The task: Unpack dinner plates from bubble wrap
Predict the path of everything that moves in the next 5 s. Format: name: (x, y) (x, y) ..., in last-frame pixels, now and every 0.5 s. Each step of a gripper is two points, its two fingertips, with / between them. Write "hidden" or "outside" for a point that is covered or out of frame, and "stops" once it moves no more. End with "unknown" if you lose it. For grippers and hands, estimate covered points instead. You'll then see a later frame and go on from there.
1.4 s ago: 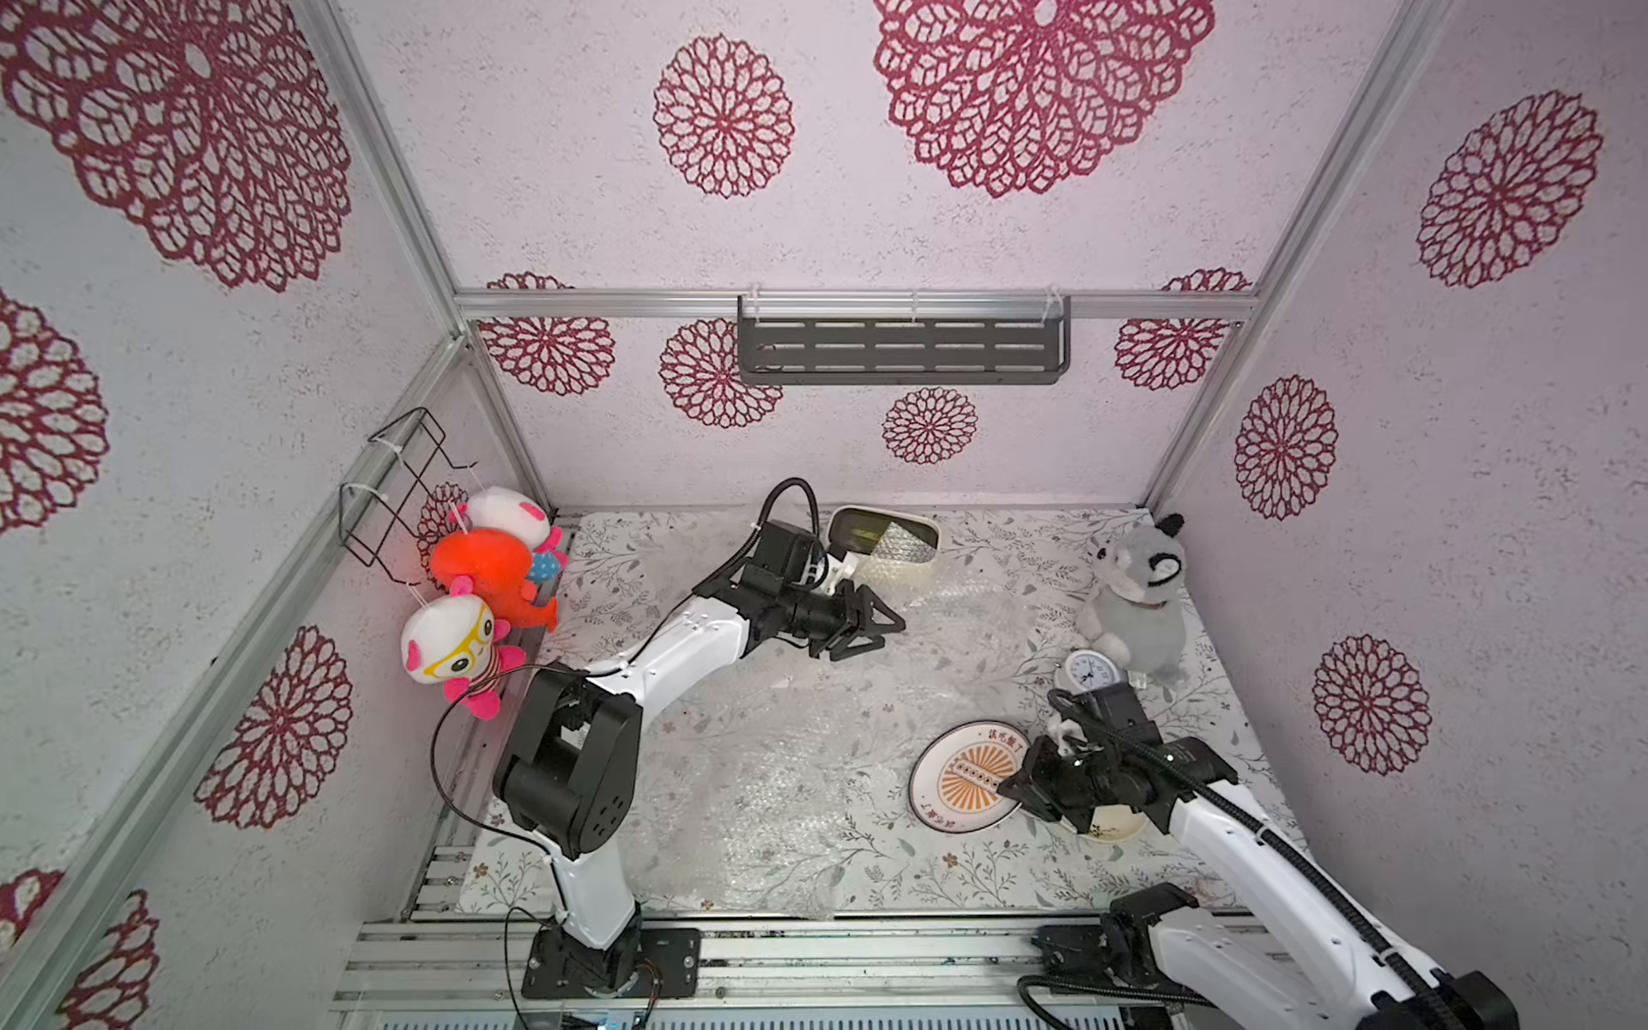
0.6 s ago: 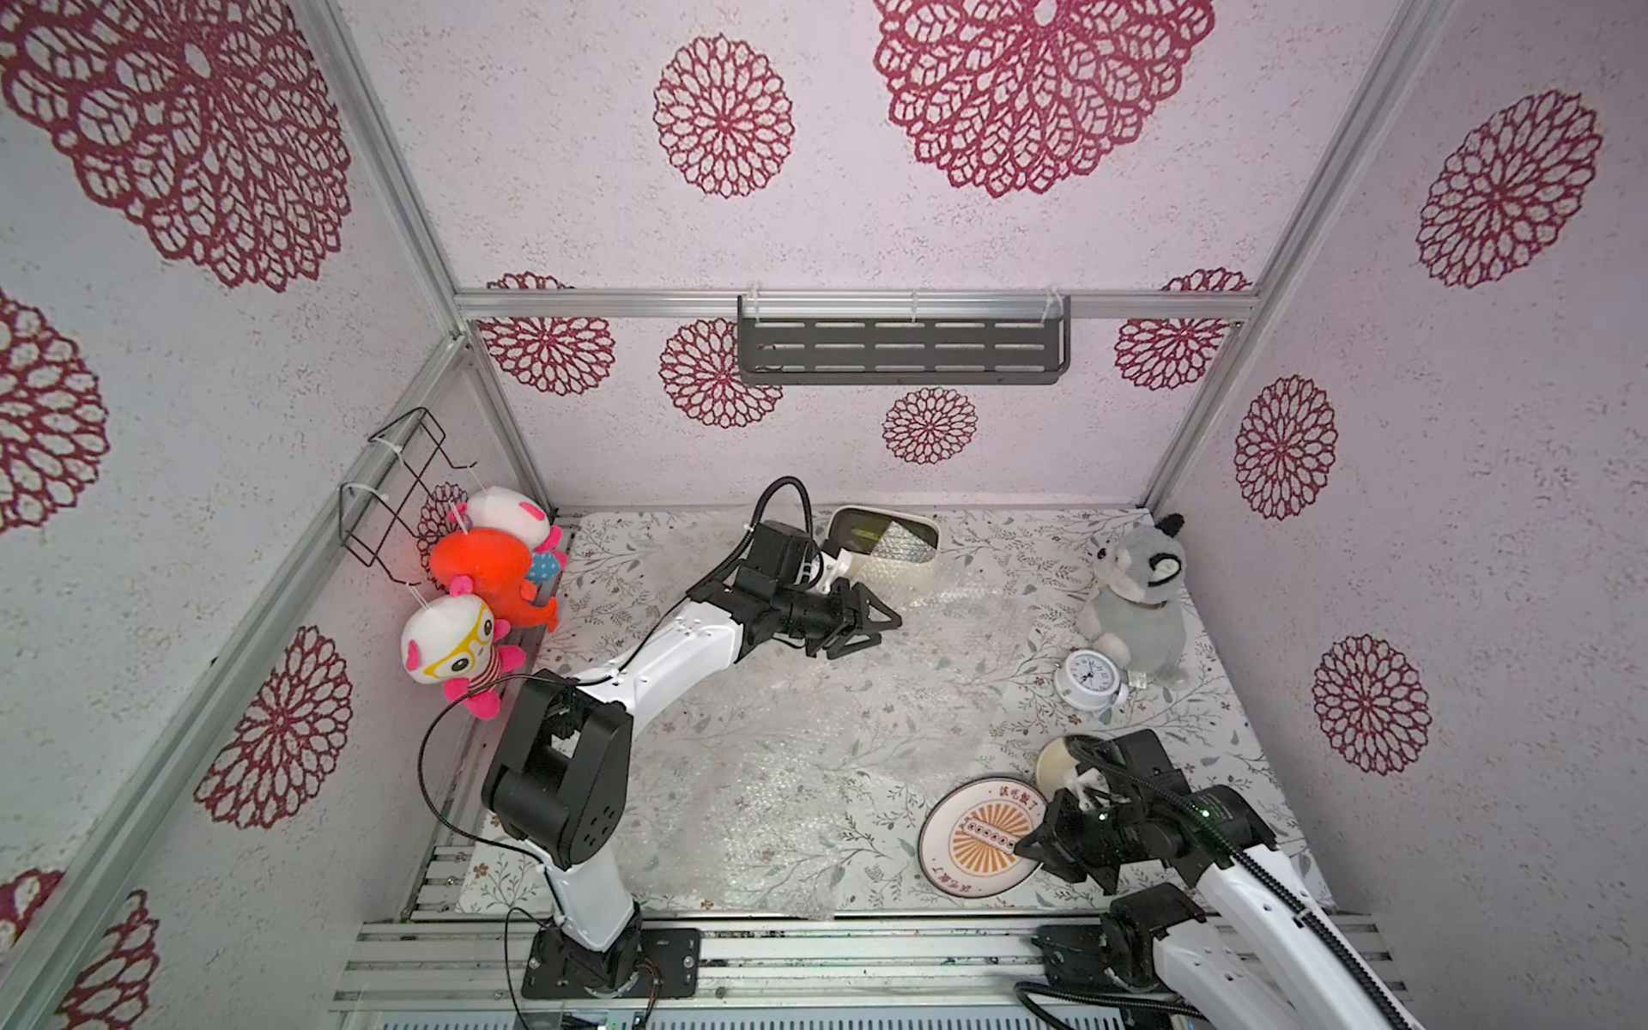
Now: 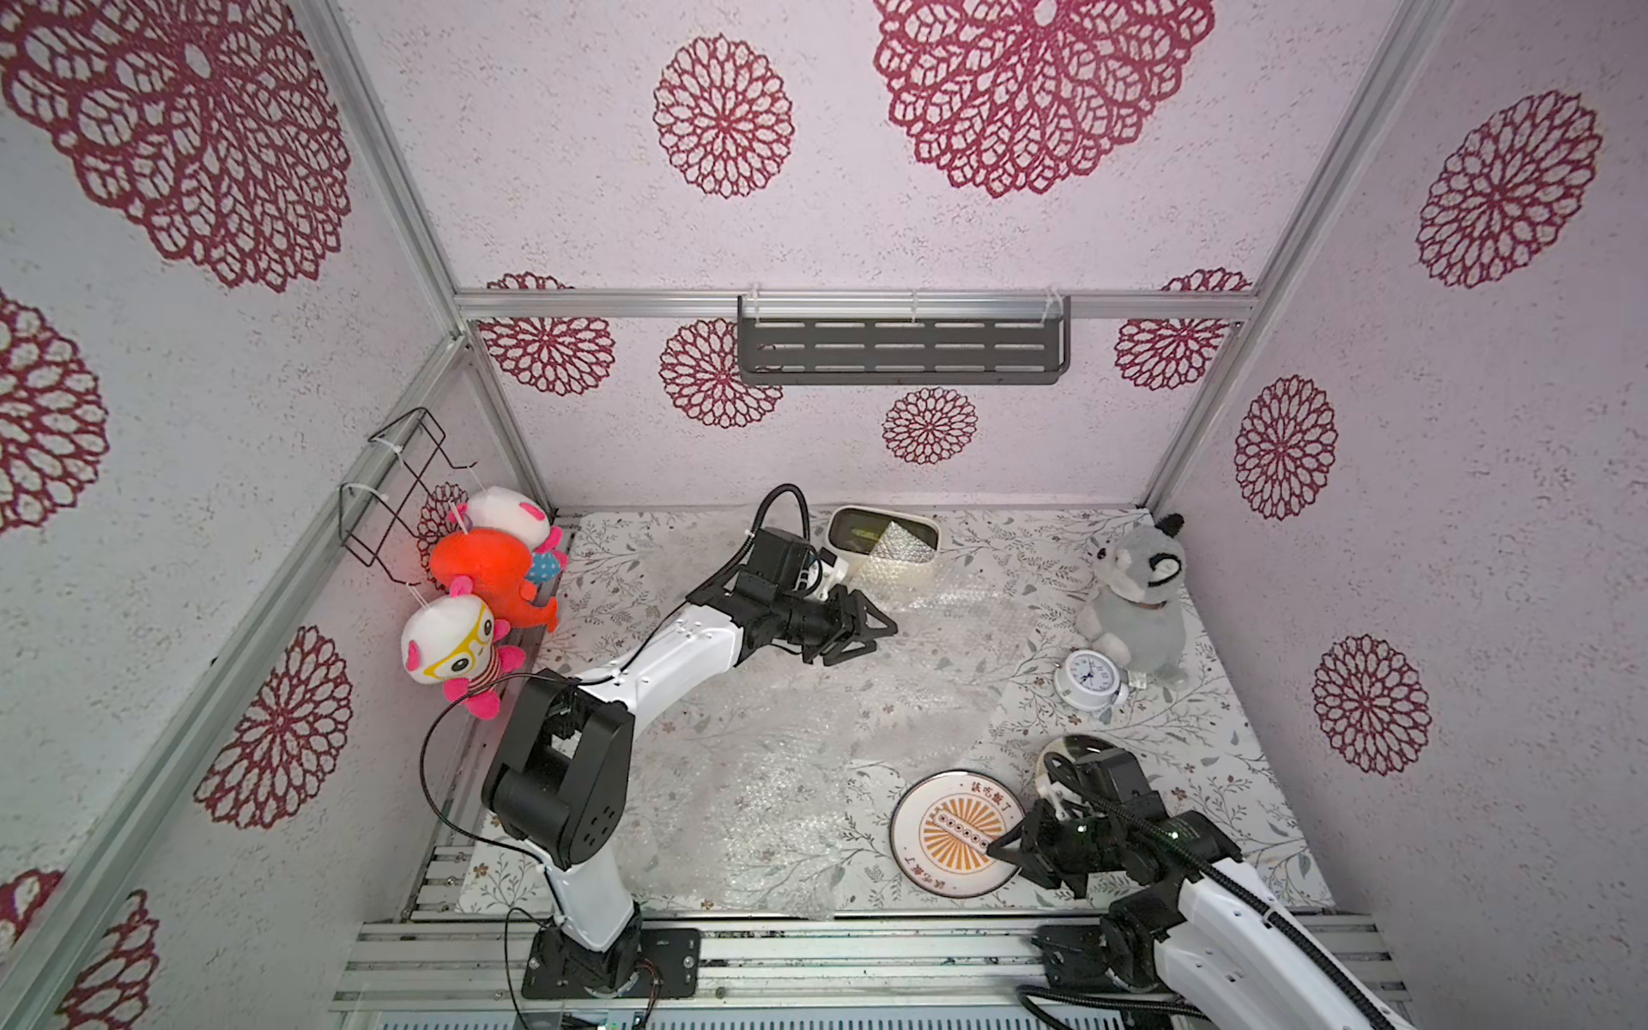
robot's left gripper: (875, 645)/(895, 628) (875, 645)/(895, 629) (872, 653)/(892, 637) (871, 652)/(892, 635) (866, 651)/(892, 631) (837, 645)/(881, 614) (742, 613)/(798, 585) (649, 629)/(717, 609) (545, 669)/(619, 632) (493, 699)/(562, 654) (504, 694)/(566, 654)
robot's right gripper: (990, 858)/(997, 866) (990, 868)/(1007, 887) (987, 857)/(1008, 880) (988, 833)/(1013, 854) (994, 824)/(1034, 851) (992, 765)/(1034, 787) (978, 665)/(1023, 671) (1010, 609)/(1076, 614) (1071, 608)/(1142, 621) (1069, 644)/(1135, 658) (1067, 637)/(1132, 649)

